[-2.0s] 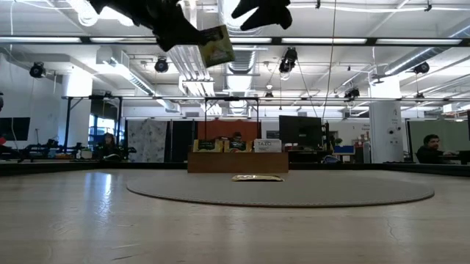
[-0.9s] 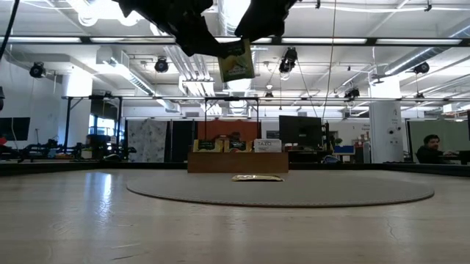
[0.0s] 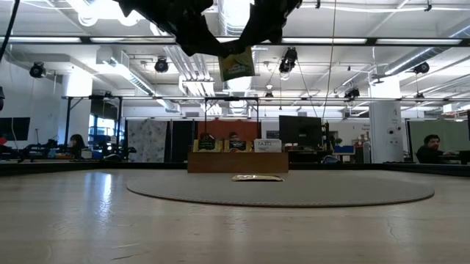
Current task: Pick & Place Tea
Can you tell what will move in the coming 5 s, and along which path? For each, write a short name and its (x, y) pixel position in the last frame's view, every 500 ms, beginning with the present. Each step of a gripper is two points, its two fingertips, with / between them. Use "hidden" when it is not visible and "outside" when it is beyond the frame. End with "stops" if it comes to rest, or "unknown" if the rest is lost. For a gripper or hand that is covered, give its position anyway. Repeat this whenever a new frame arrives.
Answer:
yellow-green tea packet: (236, 59) (234, 61) (234, 67) (237, 82) (240, 115) (241, 130) (239, 140) (238, 146) stops
robot's left gripper: (225, 56)/(225, 56) (224, 58)/(224, 58) (219, 64)/(220, 63) (200, 69)/(202, 68) (193, 64)/(196, 61) (188, 75)/(193, 73) (186, 79)/(191, 78) (186, 81)/(190, 79) (182, 87)/(186, 86) stops
robot's right gripper: (237, 49)/(237, 49) (238, 52)/(238, 52) (241, 58)/(241, 58) (242, 66)/(242, 66) (244, 108)/(244, 108) (243, 125)/(243, 125) (238, 133)/(238, 133) (238, 137)/(238, 137) (235, 140)/(235, 140) (250, 145)/(250, 145) (245, 140)/(245, 140)

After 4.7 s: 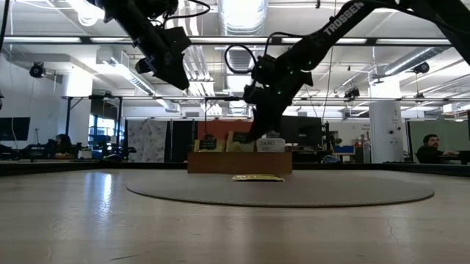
yellow-green tea packet: (258, 178) (258, 178) (258, 178) (258, 178) (258, 178) (257, 178) (257, 177) (257, 175) (258, 169) (252, 159) (251, 121)
round grey mat: (281, 188) (281, 188) (281, 188) (281, 188) (281, 189) (282, 189) (282, 189) (286, 189) (293, 189) stops
robot's left gripper: (182, 88)/(187, 86) (183, 87)/(188, 86) (192, 85)/(195, 83) (212, 108)/(213, 103) (218, 144)/(220, 141) (237, 150)/(239, 148) (239, 171)/(240, 169) (238, 181)/(241, 177) (238, 180)/(240, 174) (239, 176)/(241, 170) (234, 89)/(236, 83)
robot's right gripper: (246, 142)/(246, 142) (241, 137)/(242, 138) (253, 124)/(254, 128) (274, 150)/(274, 153) (283, 162)/(283, 162) (284, 159)/(286, 158) (278, 160)/(278, 158) (282, 182)/(281, 178) (272, 176)/(271, 169) (265, 159)/(264, 159) (270, 129)/(270, 129)

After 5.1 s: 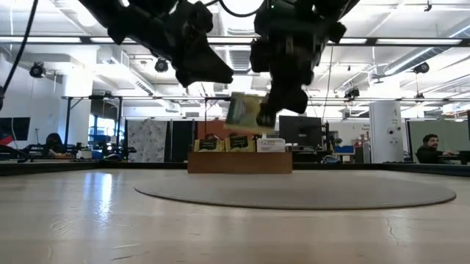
yellow-green tea packet: (250, 113) (255, 95) (258, 93) (260, 95) (256, 96) (250, 107) (246, 88) (242, 62) (240, 61) (236, 72) (237, 71)
robot's left gripper: (231, 81)/(232, 76) (235, 80)/(236, 75) (243, 88)/(242, 82) (241, 77)/(240, 70) (244, 94)/(244, 87) (242, 93)/(242, 93) (239, 88)/(239, 87) (220, 54)/(220, 53) (223, 70)/(224, 69) stops
robot's right gripper: (268, 118)/(268, 118) (273, 91)/(273, 91) (267, 86)/(267, 86) (279, 94)/(279, 94) (273, 95)/(273, 95) (271, 95)/(271, 95) (260, 81)/(262, 89) (251, 46)/(255, 58) (245, 54)/(249, 66) (246, 58)/(249, 68) (246, 61)/(249, 71)

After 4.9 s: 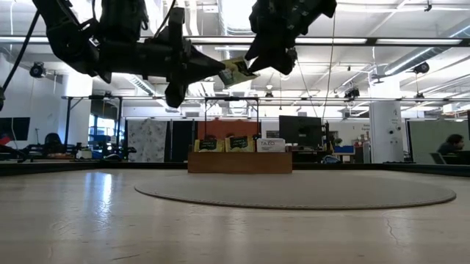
yellow-green tea packet: (237, 71) (238, 73) (239, 74) (238, 77) (241, 87) (241, 102) (227, 113) (216, 126) (209, 136) (209, 140) (211, 140)
robot's left gripper: (224, 68)/(224, 67) (224, 70)/(224, 69) (227, 65)/(227, 65) (225, 76)/(226, 72) (221, 81)/(223, 77) (200, 123)/(202, 120) (188, 124)/(190, 122) (165, 116)/(167, 113) (155, 119)/(158, 117) (156, 118)/(159, 115) (170, 115)/(172, 113)
robot's right gripper: (246, 60)/(249, 70) (248, 63)/(250, 72) (246, 62)/(246, 66) (246, 65)/(246, 65) (250, 75)/(250, 75) (252, 102)/(252, 102) (232, 109)/(232, 109) (215, 112)/(215, 112) (212, 121)/(212, 121) (213, 130)/(213, 130) (215, 126)/(215, 126)

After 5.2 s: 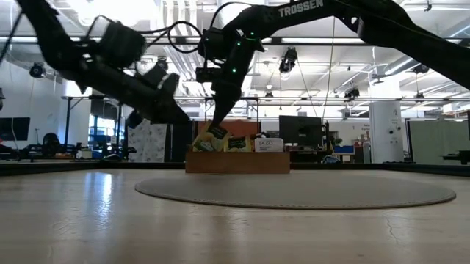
yellow-green tea packet: (211, 140) (210, 141) (211, 140) (209, 143) (207, 147) stops
robot's left gripper: (185, 121)/(188, 119) (199, 143)/(201, 143) (197, 124)/(199, 124) (198, 142)/(200, 142) (189, 127)/(191, 127) (180, 129)/(182, 129) stops
robot's right gripper: (214, 126)/(214, 126) (213, 125)/(213, 125) (213, 126)/(213, 126) (211, 125)/(211, 125) (204, 132)/(204, 132) (200, 136)/(200, 136) (217, 124)/(218, 124) (230, 136)/(230, 135) (233, 137)/(233, 136) (238, 143)/(237, 143) (235, 137)/(235, 136)

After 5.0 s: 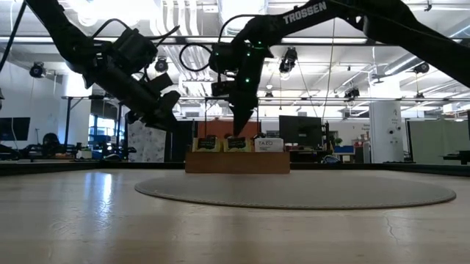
yellow-green tea packet: (237, 150) (238, 150) (239, 147) (224, 140) (209, 133) (204, 132) (205, 136) (206, 137) (208, 139) (204, 147) (206, 149)
robot's left gripper: (179, 131)/(181, 131) (179, 131)/(181, 131) (178, 129)/(181, 129) (163, 103)/(165, 103) (156, 95)/(159, 94) (155, 98)/(158, 97) (155, 98)/(157, 98) stops
robot's right gripper: (235, 136)/(235, 136) (241, 148)/(241, 148) (236, 139)/(236, 139) (224, 115)/(224, 115) (206, 106)/(206, 106) (207, 131)/(207, 131) (204, 127)/(204, 127) (206, 130)/(206, 130) (208, 131)/(208, 131) (202, 138)/(202, 138) (199, 133)/(200, 132)

